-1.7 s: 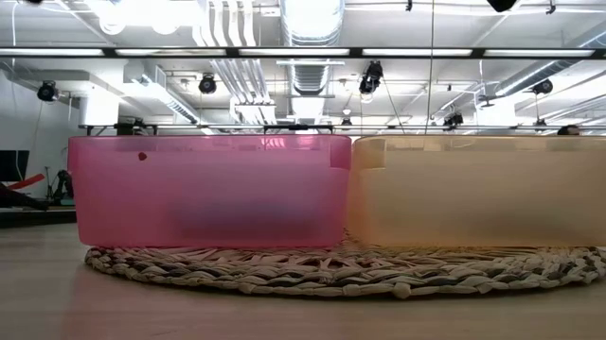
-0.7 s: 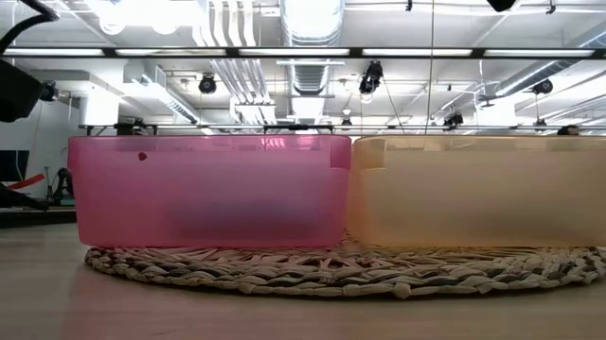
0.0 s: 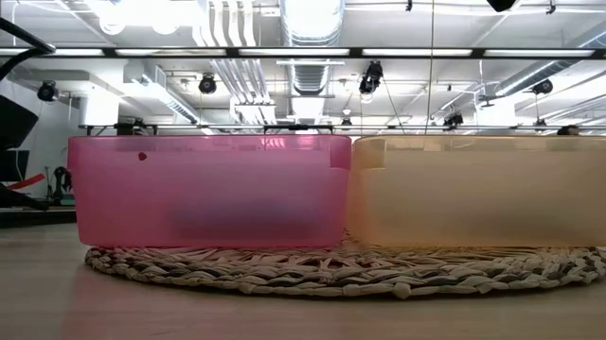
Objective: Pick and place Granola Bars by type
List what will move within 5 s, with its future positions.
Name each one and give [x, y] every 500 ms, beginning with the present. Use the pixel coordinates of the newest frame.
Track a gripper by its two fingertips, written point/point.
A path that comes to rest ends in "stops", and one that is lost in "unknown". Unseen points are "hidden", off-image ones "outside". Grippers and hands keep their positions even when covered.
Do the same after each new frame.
blue granola bar: hidden hidden hidden [40, 91] [31, 152] [21, 230] stops
robot's left gripper: outside outside outside outside [127, 67]/[133, 56] [201, 62]/[207, 53] [159, 54]/[163, 38] [78, 80]/[68, 50] [29, 140]/[9, 132] outside outside

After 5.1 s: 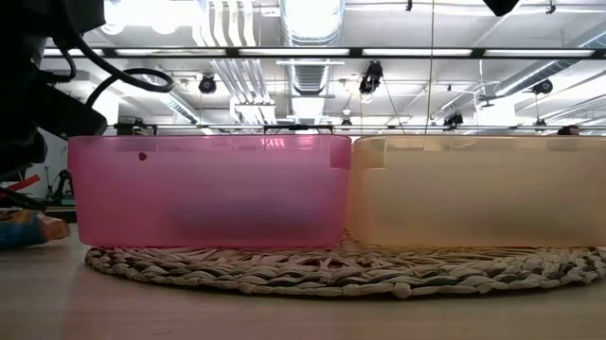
blue granola bar: [20, 230] [19, 228] [17, 228] [15, 228] [56, 104] hidden [295, 4] [342, 34] [401, 72] [418, 125] [416, 141]
robot's left gripper: outside outside outside outside outside outside outside [391, 32]/[394, 23] [433, 76]/[437, 68] [424, 123]/[429, 116] [422, 138]/[427, 131]

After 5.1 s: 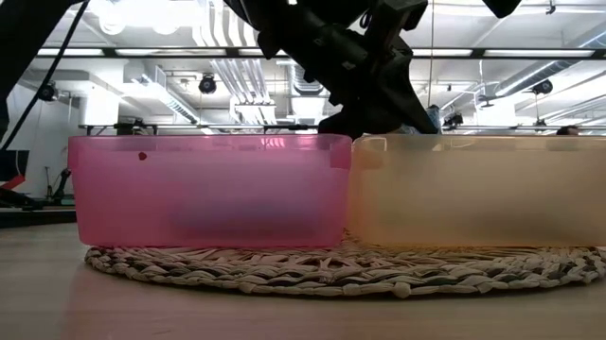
blue granola bar: [416, 142] [416, 143] [464, 193] [492, 223] stops
robot's left gripper: [422, 138]/[427, 131] [422, 138]/[428, 129] [412, 148]/[428, 128] [418, 138]/[422, 133] [366, 18]/[366, 18] outside outside outside outside outside outside

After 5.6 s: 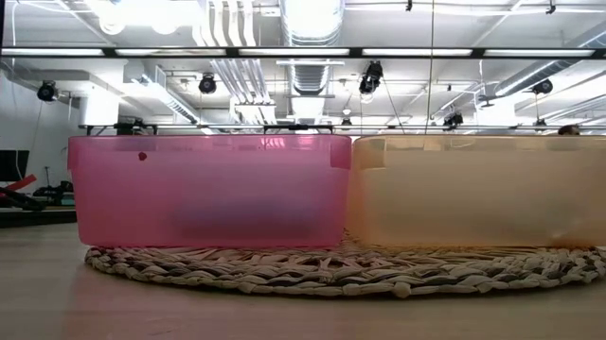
robot's right gripper: outside outside outside outside outside outside outside outside outside [481, 78]/[485, 84] [439, 96]/[443, 100]

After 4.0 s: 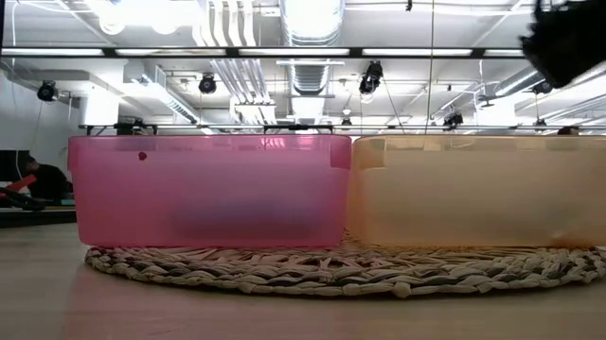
white and yellow granola bar: hidden hidden [476, 95] [468, 129] [460, 163] [452, 196] [454, 201] stops
robot's right gripper: outside [481, 78]/[485, 84] [439, 96]/[443, 100] [416, 126]/[420, 130] [413, 130]/[417, 134] [421, 134]/[432, 147] [418, 106]/[436, 134] outside outside outside outside

